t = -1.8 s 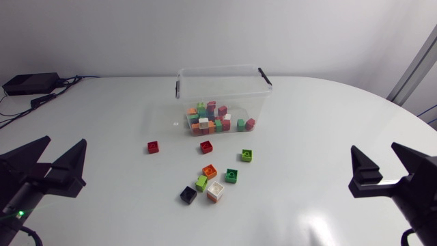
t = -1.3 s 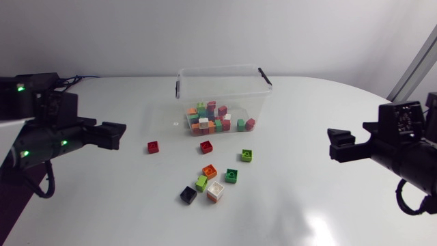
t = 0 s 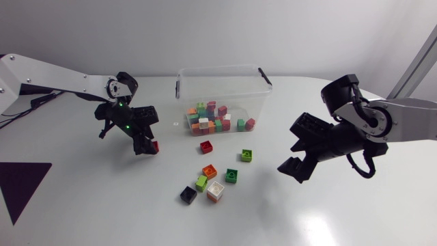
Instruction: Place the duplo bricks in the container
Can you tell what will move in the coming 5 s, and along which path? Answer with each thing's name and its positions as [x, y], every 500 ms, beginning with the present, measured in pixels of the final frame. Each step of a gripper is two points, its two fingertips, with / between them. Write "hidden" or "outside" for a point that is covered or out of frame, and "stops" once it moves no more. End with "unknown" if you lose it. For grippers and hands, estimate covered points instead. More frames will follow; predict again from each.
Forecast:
red duplo brick: [153, 147] [153, 149] [157, 142] [164, 119] [186, 81] [203, 65] [192, 109] stops
lime green duplo brick: [247, 155] [247, 155] [247, 155] [247, 154] [249, 152] [253, 122] [246, 67] [233, 91] [219, 115] stops
robot's left gripper: [153, 140]/[156, 157] [153, 148]/[154, 155] [151, 147]/[150, 154] [164, 121]/[163, 129] [186, 83]/[188, 90] [200, 68]/[206, 74] [178, 60]/[195, 74] [162, 78]/[182, 99] [175, 138]/[180, 170] [190, 178]/[181, 210] [194, 192]/[188, 208]
robot's right gripper: [277, 175]/[291, 154] [263, 178]/[272, 158] [249, 167]/[254, 149] [244, 162]/[247, 152] [247, 161]/[249, 154] [248, 133]/[251, 126] [240, 77]/[245, 72] [224, 80]/[230, 75] [226, 87]/[242, 74] [248, 140]/[260, 117] [247, 185]/[254, 158]

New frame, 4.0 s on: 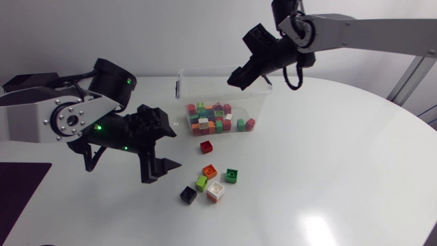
black duplo brick: [188, 195] [185, 196] [181, 198] [177, 193] [176, 157] [190, 99] [208, 89] [237, 111] [245, 115] stops
dark green duplo brick: [231, 176] [231, 176] [231, 176] [231, 176] [233, 175] [238, 170] [245, 137] [244, 87] [230, 73] [226, 100] [229, 111]
robot's left gripper: [175, 138]/[180, 170] [190, 178]/[181, 210] [194, 192]/[188, 208] [182, 198]/[177, 208] [184, 162]/[180, 174] [198, 99]/[200, 109] [205, 68]/[210, 75] [192, 55]/[211, 69] [159, 75]/[181, 93] [178, 125]/[195, 143] [193, 136]/[207, 153]
robot's right gripper: [226, 87]/[242, 74] [248, 140]/[260, 117] [247, 185]/[254, 158] [233, 191]/[239, 167] [228, 188]/[231, 171] [235, 181]/[237, 173] [244, 153]/[246, 145] [240, 98]/[245, 92] [225, 78]/[231, 74] [213, 78]/[227, 69] [235, 84]/[253, 72]

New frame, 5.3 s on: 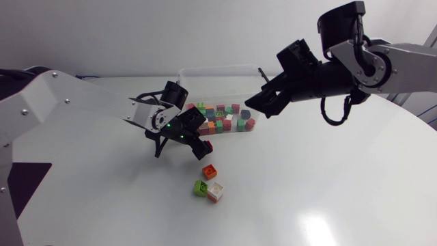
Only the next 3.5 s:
red duplo brick: [206, 147] [201, 152] [195, 158] [180, 142] [172, 115] [180, 93] [190, 102] [200, 112]
white and orange duplo stack: [215, 192] [215, 192] [215, 192] [216, 192] [217, 190] [221, 172] [229, 131] [238, 90]
robot's left gripper: [199, 138]/[212, 155] [208, 150]/[214, 158] [197, 159]/[200, 166] [180, 149]/[183, 157] [175, 119]/[179, 127] [188, 79]/[193, 85] [199, 66]/[214, 78] [177, 89]/[193, 110]
robot's right gripper: [242, 108]/[260, 94] [232, 171]/[245, 147] [219, 209]/[231, 182] [212, 212]/[224, 187] [213, 201]/[218, 191] [224, 184]/[229, 176] [238, 149]/[243, 142] [241, 88]/[247, 83]

